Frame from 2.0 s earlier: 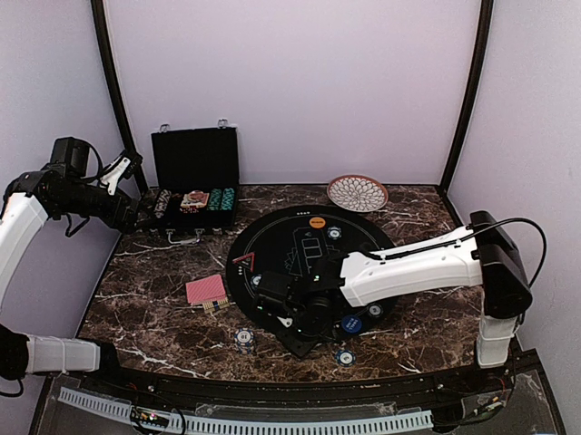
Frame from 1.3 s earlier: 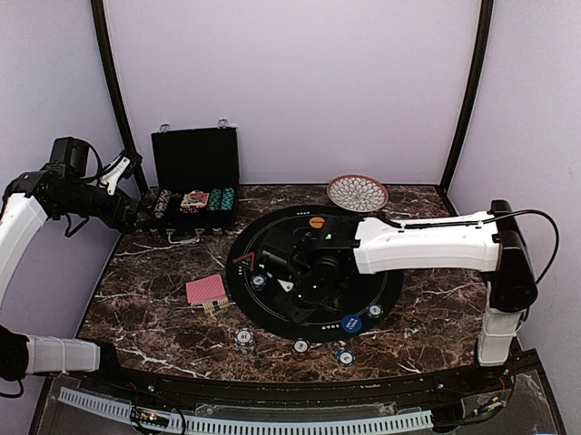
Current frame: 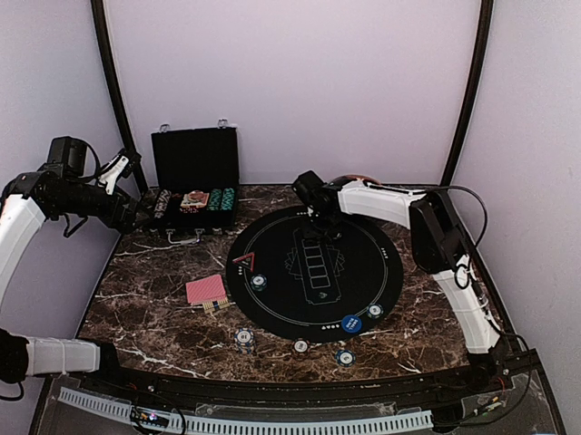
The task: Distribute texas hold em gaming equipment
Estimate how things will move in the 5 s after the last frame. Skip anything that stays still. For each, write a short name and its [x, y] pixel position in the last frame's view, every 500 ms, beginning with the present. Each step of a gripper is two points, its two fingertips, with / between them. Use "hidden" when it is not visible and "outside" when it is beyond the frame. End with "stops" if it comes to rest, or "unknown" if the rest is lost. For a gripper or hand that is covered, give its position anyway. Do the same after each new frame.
right gripper: [305, 234]/[321, 232] [302, 230]/[322, 229] [299, 226]/[322, 225] [296, 229]/[322, 228] [293, 280]/[318, 279] [289, 332]/[314, 330] [288, 350]/[312, 346] [289, 351]/[311, 347] [292, 350]/[309, 346] [291, 345]/[307, 340] [270, 292]/[286, 287]

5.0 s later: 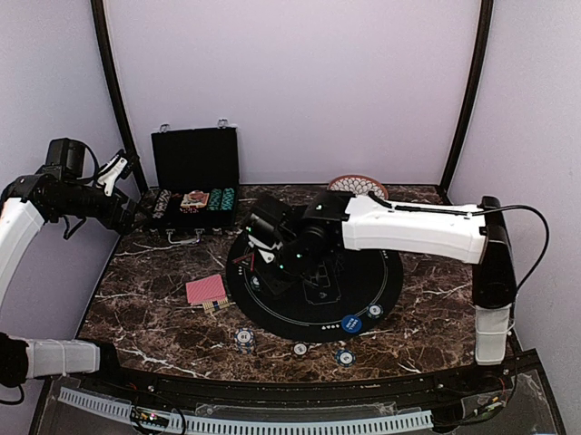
right gripper: [270, 291]/[286, 286] [270, 257]/[285, 253] [261, 261]/[276, 258] [257, 263]/[273, 260] [260, 265]/[279, 262] [269, 269]/[292, 264] [280, 320]/[307, 316] [286, 352]/[312, 348] [288, 353]/[310, 349] stops

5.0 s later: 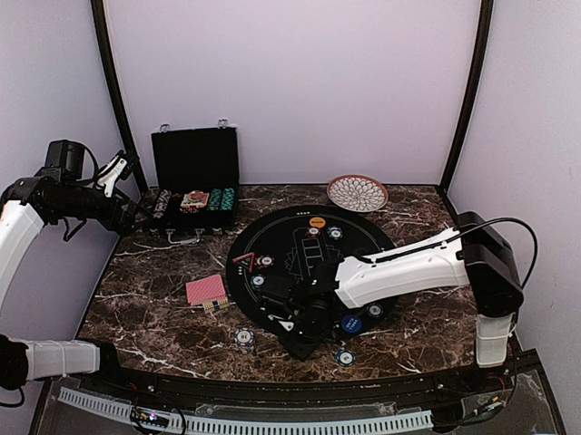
right gripper: [292, 353]/[309, 349] [301, 339]/[317, 334] [315, 325]/[332, 321] [319, 330]/[335, 325] [319, 330]/[336, 325] [317, 327]/[337, 322] [314, 321]/[337, 315] [287, 313]/[314, 309] [234, 340]/[258, 343] stops

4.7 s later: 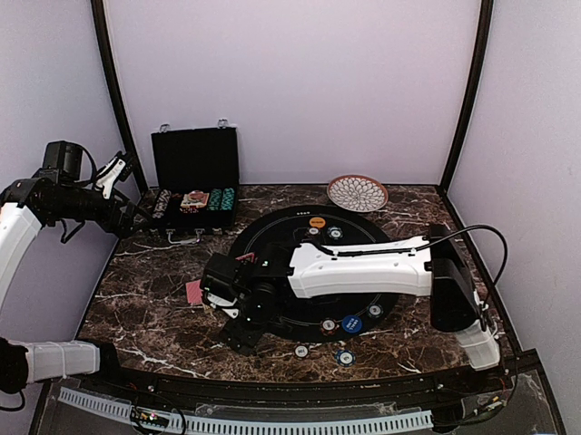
right gripper: [231, 344]/[254, 346] [234, 344]/[253, 343] [239, 334]/[255, 331] [244, 317]/[260, 314] [249, 300]/[265, 297] [253, 298]/[269, 294] [252, 308]/[269, 304] [250, 310]/[270, 306] [241, 319]/[263, 317] [233, 327]/[256, 329] [229, 336]/[252, 339]

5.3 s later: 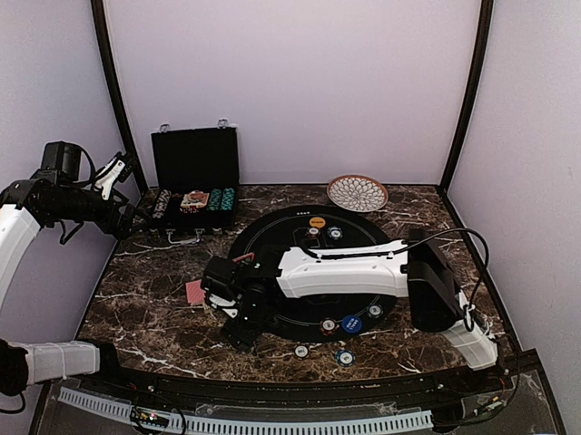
left gripper: [150, 218]/[142, 230] [150, 218]/[142, 230] [150, 218]/[142, 230] [150, 218]/[142, 230] [150, 218]/[142, 230] [150, 219]/[142, 231] [150, 220]/[142, 231] [151, 220]/[143, 232] [151, 220]/[143, 232] [151, 220]/[143, 232] [152, 231]/[143, 242]
right gripper: [232, 343]/[254, 343] [236, 343]/[253, 340] [235, 336]/[252, 334] [267, 276]/[283, 273] [318, 226]/[333, 223] [345, 213]/[361, 212] [345, 224]/[361, 222] [345, 232]/[362, 230] [342, 224]/[367, 224] [302, 236]/[326, 232] [243, 326]/[267, 329]

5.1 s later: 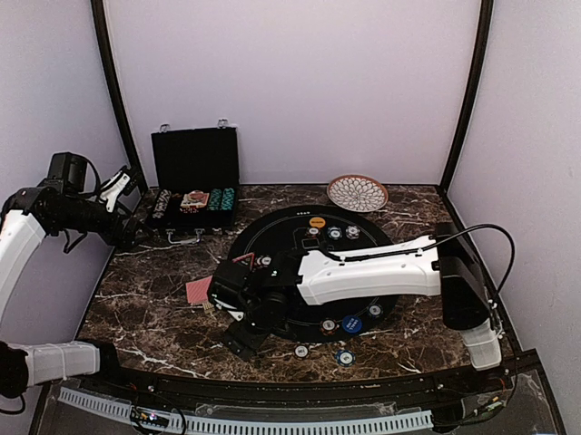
right gripper: [231, 347]/[254, 352] [230, 346]/[254, 350] [232, 348]/[254, 349] [235, 349]/[253, 348] [236, 348]/[253, 345] [236, 345]/[253, 342] [259, 333]/[276, 329] [338, 298]/[355, 294] [375, 289]/[392, 286] [380, 291]/[396, 287] [379, 293]/[395, 289]

